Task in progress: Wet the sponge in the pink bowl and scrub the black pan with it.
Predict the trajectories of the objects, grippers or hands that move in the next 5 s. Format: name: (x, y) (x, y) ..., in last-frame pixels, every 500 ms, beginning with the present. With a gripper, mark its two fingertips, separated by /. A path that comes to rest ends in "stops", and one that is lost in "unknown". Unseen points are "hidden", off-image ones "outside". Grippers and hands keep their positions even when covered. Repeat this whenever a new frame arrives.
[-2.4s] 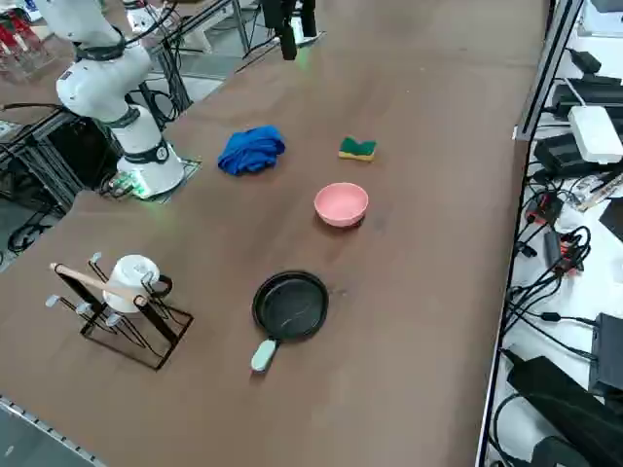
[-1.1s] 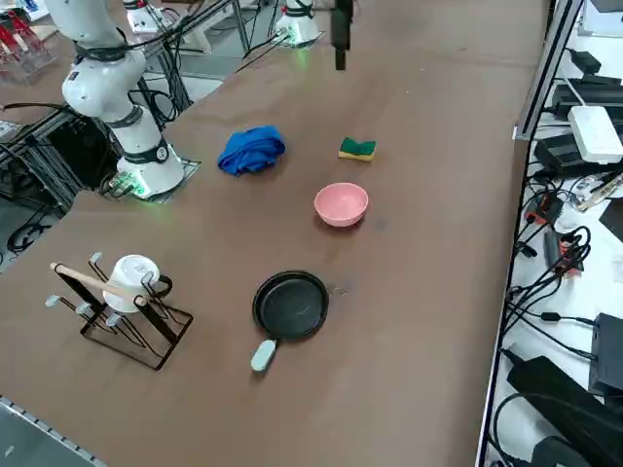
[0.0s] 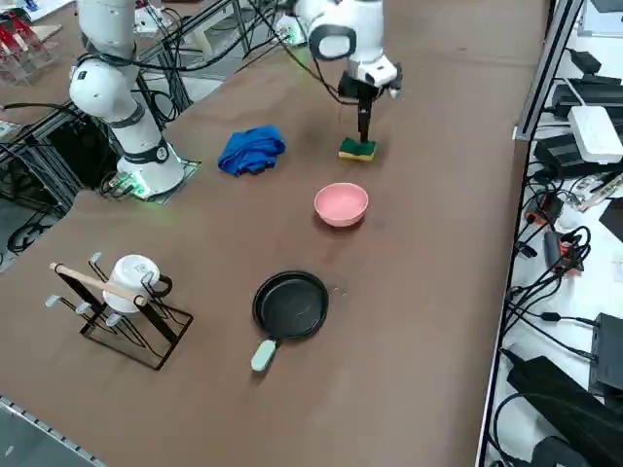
green and yellow sponge: (357, 149) (357, 149) (357, 149) (357, 150) (349, 163) (339, 190) (339, 196) (339, 202) (335, 210) (318, 223) (302, 236)
gripper: (364, 142)/(367, 124) (356, 156)/(359, 138) (354, 157)/(356, 147) (355, 153)/(355, 151) (345, 167)/(346, 165) (335, 192)/(335, 190) (331, 206)/(331, 204) (332, 214)/(332, 212) (334, 207)/(335, 205) (324, 194)/(325, 192) (298, 233)/(298, 230)

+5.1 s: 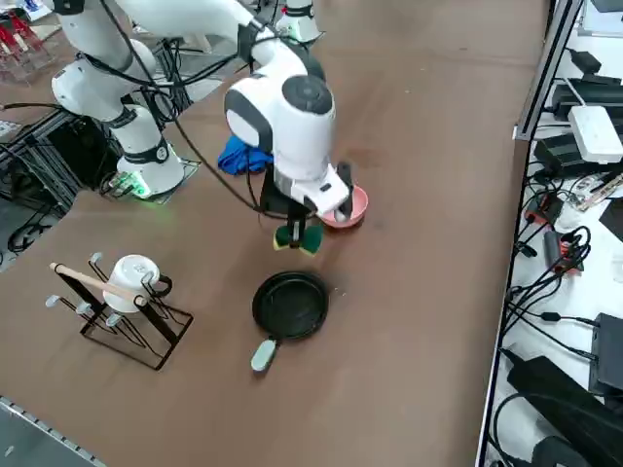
green and yellow sponge: (298, 239) (292, 272) (296, 289) (308, 288) (321, 287) (308, 294) (287, 303) (276, 309) (296, 303) (302, 294) (295, 279)
gripper: (294, 242)/(294, 239) (288, 279)/(288, 276) (281, 306)/(281, 302) (288, 321)/(288, 318) (321, 295)/(320, 292) (301, 286)/(301, 283) (275, 294)/(275, 291) (270, 313)/(270, 310) (288, 316)/(288, 313) (307, 292)/(307, 289) (298, 278)/(297, 275)

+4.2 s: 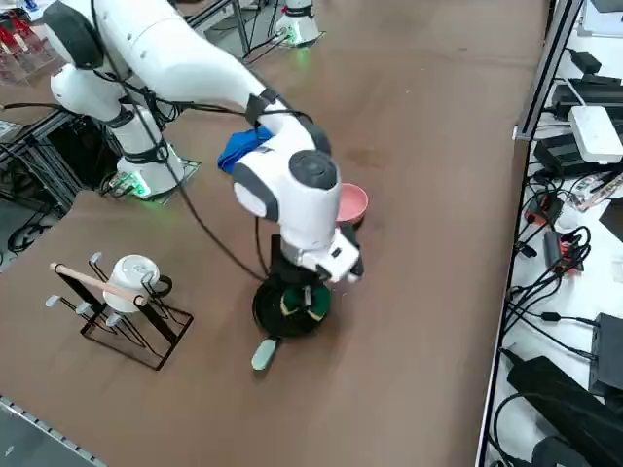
green and yellow sponge: (306, 301) (299, 287) (292, 272) (289, 288) (286, 304) (283, 319) (294, 302) (289, 286) (292, 251) (320, 195) (346, 148)
gripper: (302, 305)/(301, 302) (306, 284)/(305, 281) (288, 272)/(288, 269) (268, 288)/(268, 284) (262, 312)/(262, 309) (279, 325)/(279, 321) (301, 305)/(301, 302) (284, 288)/(284, 285) (269, 268)/(269, 265) (310, 208)/(310, 205) (344, 146)/(344, 144)

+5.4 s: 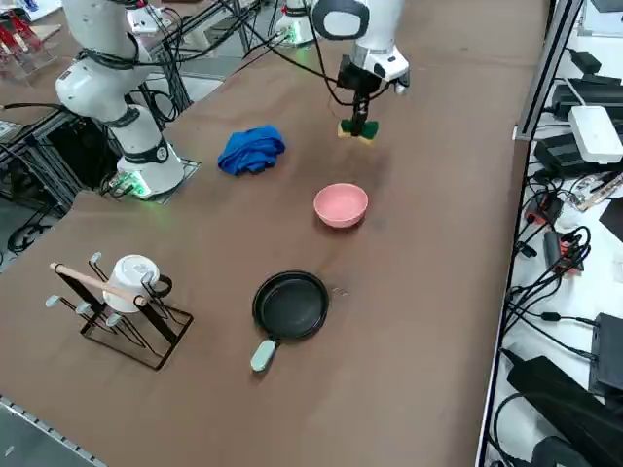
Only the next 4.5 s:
green and yellow sponge: (358, 130) (361, 132) (362, 137) (360, 144) (359, 152) stops
gripper: (355, 133)/(356, 131) (358, 132)/(358, 130) (364, 140)/(365, 138) (364, 153)/(364, 152) (357, 155)/(357, 153) (357, 156)/(360, 145) (364, 124)/(370, 109) (363, 103)/(365, 86) (329, 103)/(338, 83) (292, 79)/(307, 59)

